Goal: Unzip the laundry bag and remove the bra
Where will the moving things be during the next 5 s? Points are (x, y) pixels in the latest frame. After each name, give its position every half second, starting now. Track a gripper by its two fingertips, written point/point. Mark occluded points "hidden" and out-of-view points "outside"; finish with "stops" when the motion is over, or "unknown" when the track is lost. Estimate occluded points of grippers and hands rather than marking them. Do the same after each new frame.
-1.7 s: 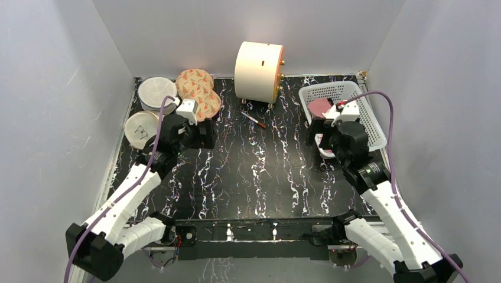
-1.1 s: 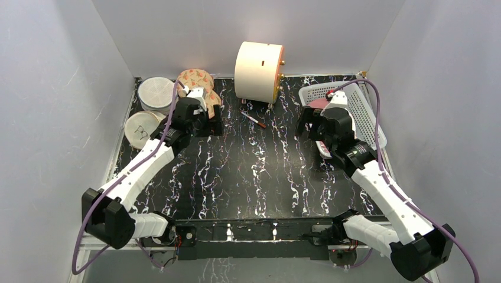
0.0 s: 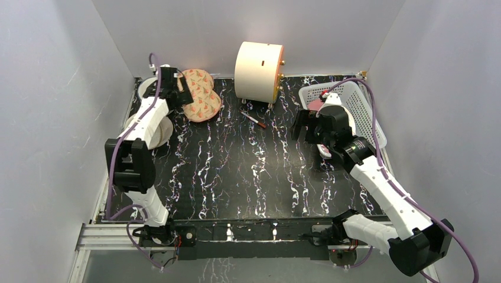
white mesh laundry bag: (158, 95) (158, 95) (158, 95) (158, 96) (164, 97) (180, 104) (206, 126) (230, 149) (243, 163) stops
robot's left gripper: (165, 108)/(186, 102) (146, 121)/(165, 111) (153, 93)/(173, 87) (164, 98)/(180, 100) (170, 94)/(170, 94) (168, 74)/(168, 74) (214, 124)/(214, 124) (237, 142)/(237, 142) (243, 153)/(243, 153) (244, 156)/(244, 156) (244, 157)/(244, 157)
robot's right gripper: (291, 129)/(313, 131) (289, 130)/(311, 132) (288, 131)/(310, 133) (288, 132)/(310, 134) (287, 133)/(309, 136) (285, 134)/(306, 137) (280, 136)/(301, 138) (267, 148)/(280, 145) (257, 151)/(259, 149) stops

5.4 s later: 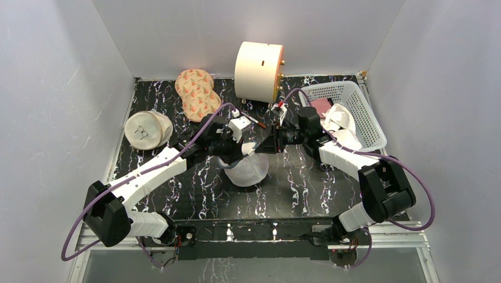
robot's left gripper: (244, 157)/(244, 157) (244, 157)/(244, 157) (245, 158)/(245, 158) (245, 158)/(245, 158) (244, 158)/(244, 158) (242, 155)/(248, 162) (245, 157)/(248, 160) (246, 156)/(246, 156) (245, 155)/(245, 155) (244, 153)/(248, 159) (246, 152)/(256, 162)
robot's right gripper: (255, 150)/(256, 149) (255, 150)/(255, 150) (255, 150)/(256, 150) (254, 151)/(254, 151) (254, 151)/(254, 151) (254, 151)/(254, 151) (253, 153)/(253, 153) (254, 152)/(254, 152) (263, 142)/(263, 142) (260, 147)/(260, 147) (258, 152)/(258, 152)

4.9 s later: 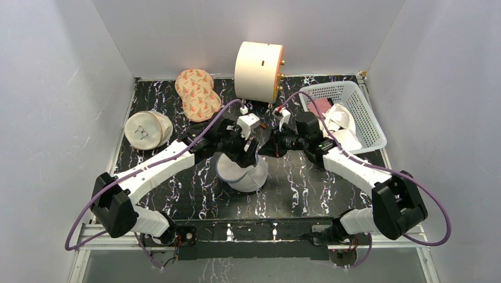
white mesh laundry bag: (243, 170) (243, 170) (243, 169) (244, 167) (246, 166) (245, 171) (246, 174) (246, 174) (250, 168) (255, 167) (252, 171)
robot's left gripper: (246, 152)/(256, 162) (249, 153)/(262, 164) (252, 157)/(254, 159) (254, 155)/(254, 155) (257, 143)/(258, 143) (253, 157)/(254, 159) (251, 152)/(261, 163) (255, 158)/(258, 161) (261, 147)/(261, 147) (259, 152)/(259, 152) (256, 161)/(257, 162)
robot's right gripper: (258, 152)/(258, 152) (258, 153)/(258, 153) (262, 156)/(262, 156) (264, 151)/(264, 151) (264, 148)/(264, 148) (264, 151)/(264, 151) (263, 153)/(263, 153) (264, 156)/(264, 156) (267, 151)/(267, 151) (275, 144)/(275, 144) (271, 151)/(271, 151)

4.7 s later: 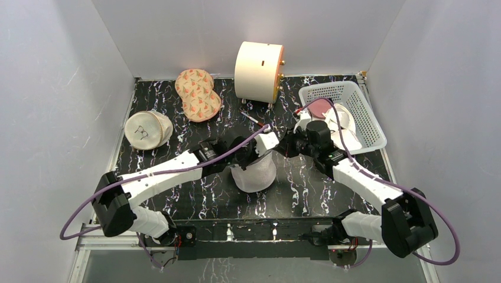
robot's left gripper: (257, 155)/(257, 155) (255, 160)/(259, 169) (258, 151)/(269, 164) (258, 157)/(262, 162) (257, 156)/(257, 156) (264, 144)/(264, 144) (257, 155)/(257, 155) (254, 151)/(259, 161) (256, 148)/(259, 152) (258, 149)/(258, 149) (256, 145)/(258, 148)
robot's right gripper: (274, 146)/(274, 146) (269, 154)/(269, 154) (265, 157)/(265, 157) (265, 156)/(265, 156) (267, 154)/(267, 154) (272, 143)/(272, 143) (273, 145)/(273, 145) (270, 150)/(270, 150) (268, 153)/(268, 153) (270, 149)/(270, 149) (270, 148)/(270, 148)

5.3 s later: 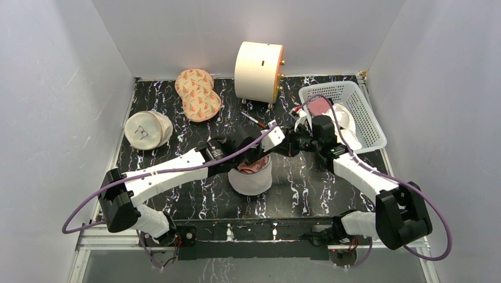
robot's left gripper: (251, 141)/(256, 150) (258, 142)/(263, 151) (260, 146)/(260, 147) (260, 145)/(260, 145) (246, 138)/(256, 151) (255, 141)/(259, 147) (255, 148)/(255, 148) (254, 152)/(254, 152) (255, 154)/(255, 154) (249, 144)/(249, 144) (233, 130)/(233, 130)
robot's right gripper: (271, 149)/(271, 149) (269, 150)/(269, 150) (270, 148)/(270, 148) (268, 145)/(268, 145) (268, 146)/(268, 146) (266, 149)/(266, 149) (266, 149)/(266, 149) (264, 148)/(264, 148) (258, 151)/(258, 151) (267, 142)/(274, 140) (272, 144)/(286, 143)

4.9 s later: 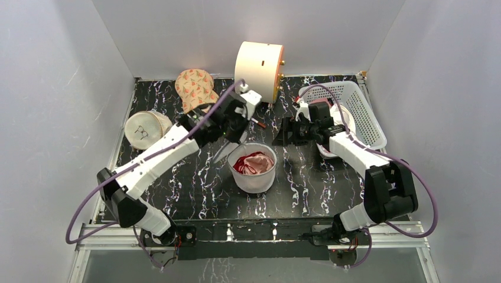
pink and red bra: (254, 165) (259, 160) (258, 160) (257, 159) (258, 159) (257, 159) (257, 159) (255, 159) (254, 161) (254, 158) (254, 153)
robot's left gripper: (241, 134)/(241, 134) (231, 138)/(231, 138) (222, 146)/(224, 146) (204, 135)/(217, 136) (243, 154)/(252, 156) (234, 151)/(249, 155) (230, 148)/(246, 152) (228, 148)/(244, 151) (224, 145)/(241, 149) (216, 142)/(234, 144) (214, 140)/(232, 143)
robot's right gripper: (273, 143)/(285, 142) (270, 147)/(283, 145) (267, 157)/(281, 153) (269, 157)/(284, 152) (262, 140)/(269, 137) (258, 147)/(266, 143) (254, 155)/(262, 150) (254, 155)/(266, 147) (257, 154)/(257, 154) (249, 145)/(249, 145) (252, 136)/(252, 136)

